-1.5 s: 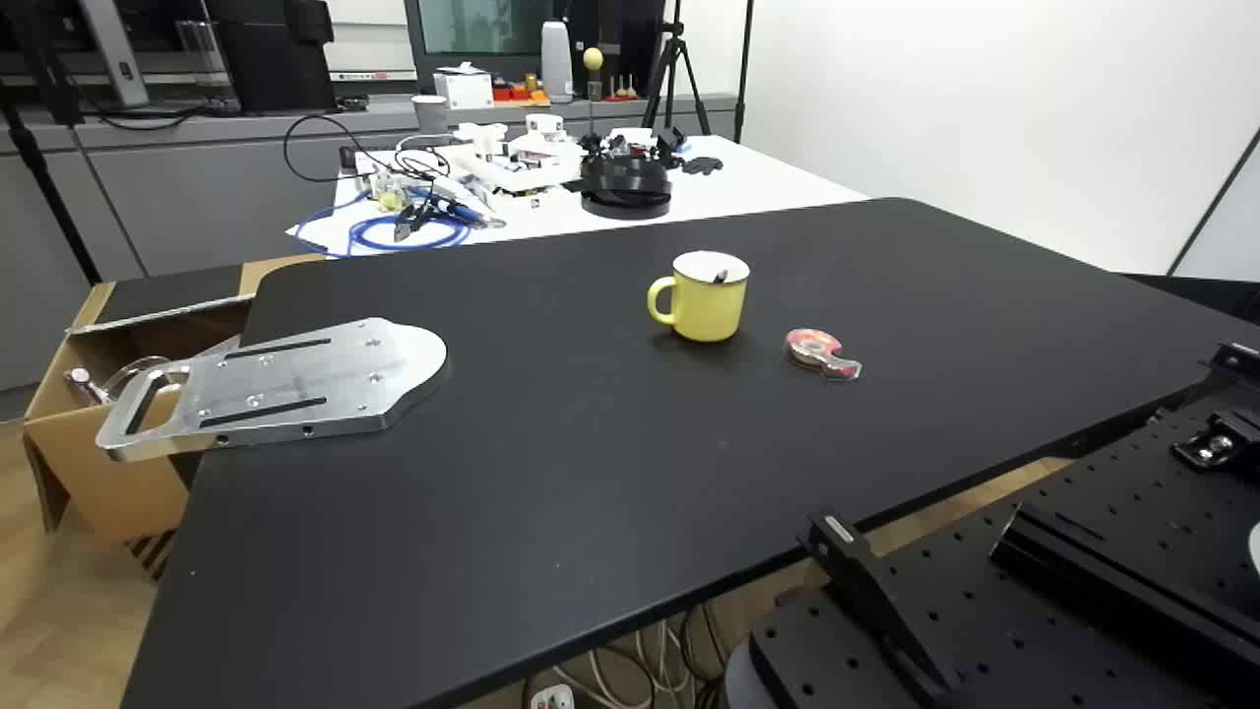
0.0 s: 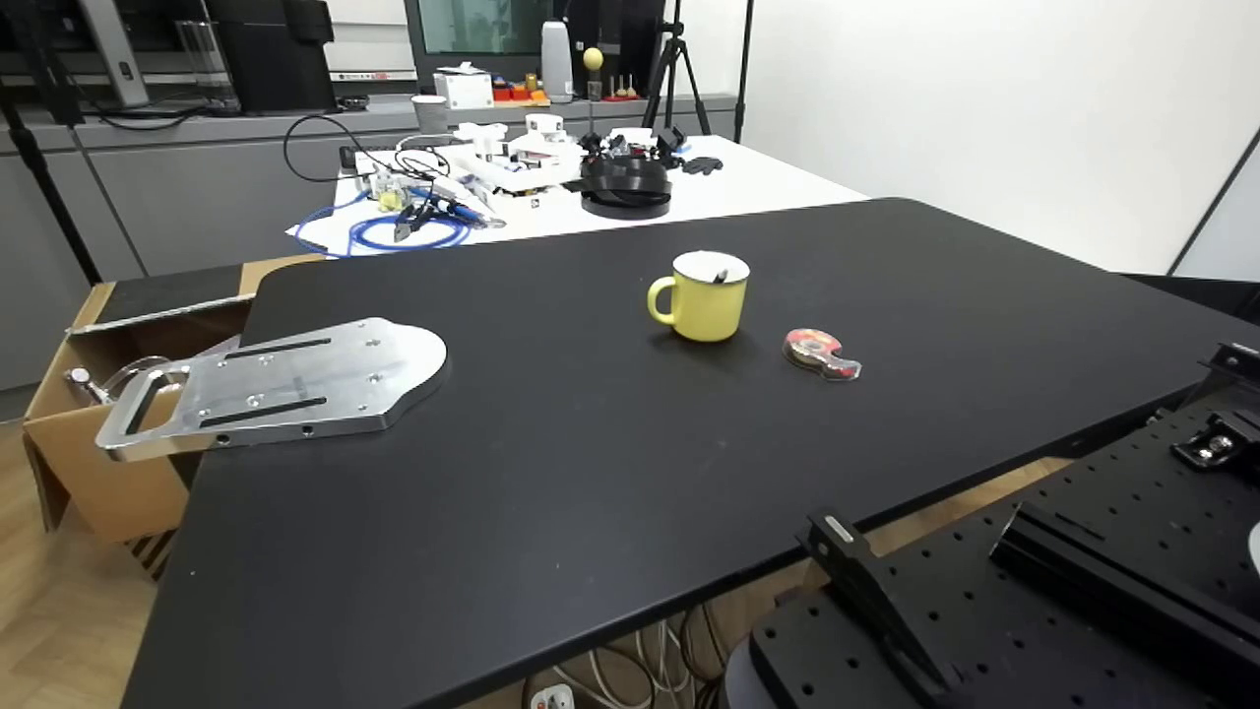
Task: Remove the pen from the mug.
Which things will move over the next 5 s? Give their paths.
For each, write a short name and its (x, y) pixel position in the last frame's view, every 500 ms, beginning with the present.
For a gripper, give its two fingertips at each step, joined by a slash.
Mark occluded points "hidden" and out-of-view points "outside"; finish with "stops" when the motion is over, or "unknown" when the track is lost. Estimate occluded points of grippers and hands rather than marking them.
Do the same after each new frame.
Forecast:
gripper: outside outside outside outside outside outside (891, 24)/outside (891, 23)/outside (846, 98)/(772, 68) (814, 201)/(742, 175) (808, 248)/(734, 226)

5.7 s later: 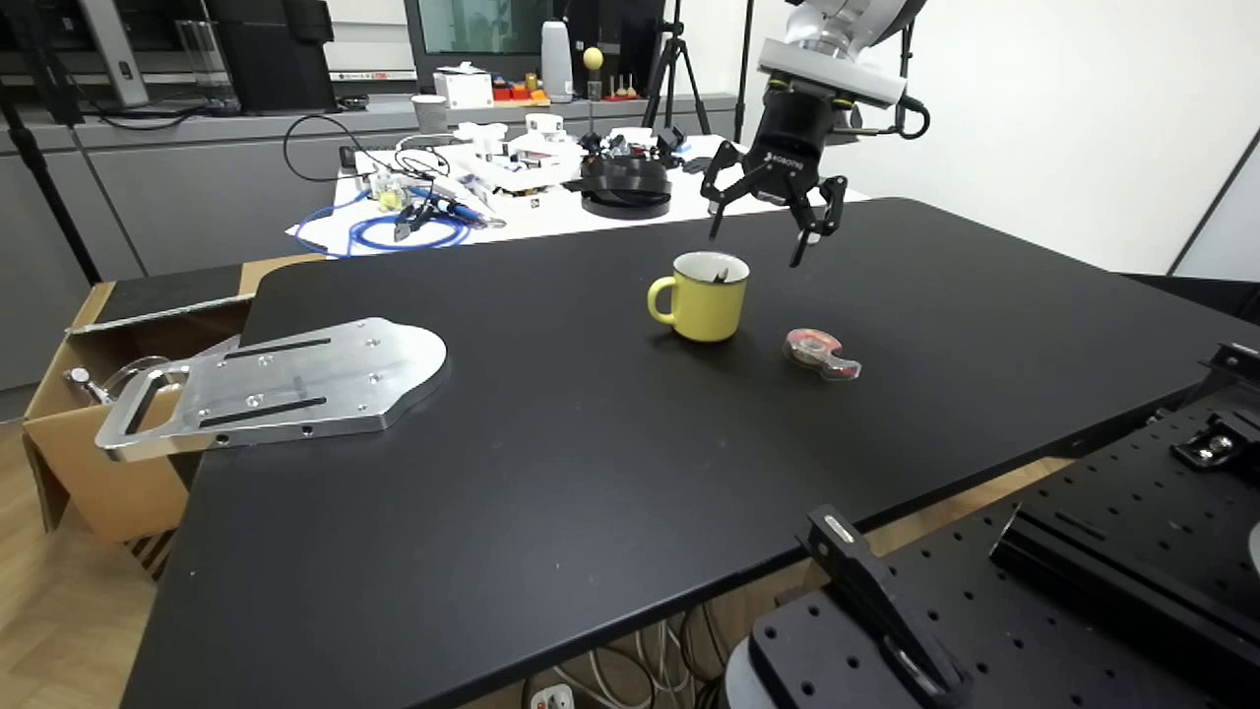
marker pen with black cap: (709, 299) (709, 299) (709, 299) (709, 299) (719, 301) (714, 291) (697, 250) (677, 228) (660, 247) (643, 266) (645, 297)
gripper: (791, 265)/(716, 241) (786, 274)/(712, 250) (784, 286)/(711, 263) (760, 294)/(722, 282) (741, 291)/(732, 288) (733, 283)/(724, 280) (713, 230)/(704, 227) (687, 163)/(676, 158) (666, 196)/(655, 191) (661, 272)/(652, 270) (654, 313)/(645, 312)

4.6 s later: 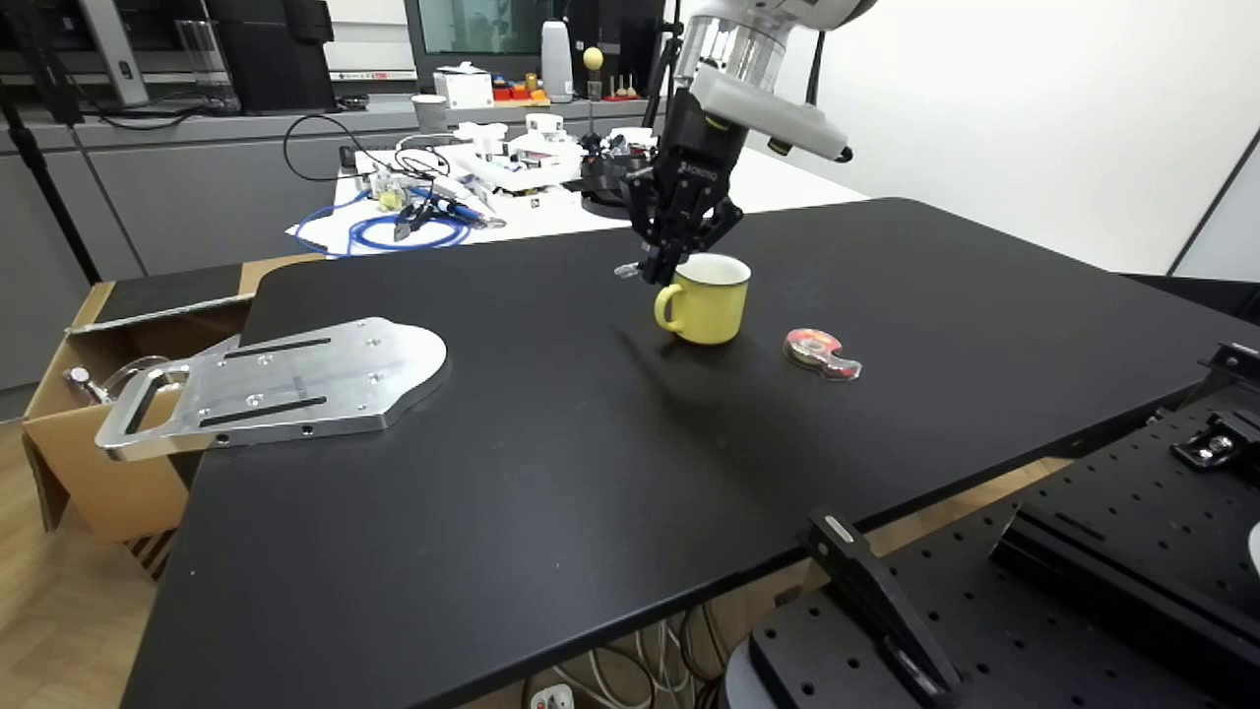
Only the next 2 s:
marker pen with black cap: (640, 270) (646, 303) (652, 337) (664, 355) (667, 360)
gripper: (661, 281)/(651, 279) (655, 320)/(646, 319) (675, 357)/(667, 357) (695, 384)/(687, 385) (712, 383)/(681, 386)

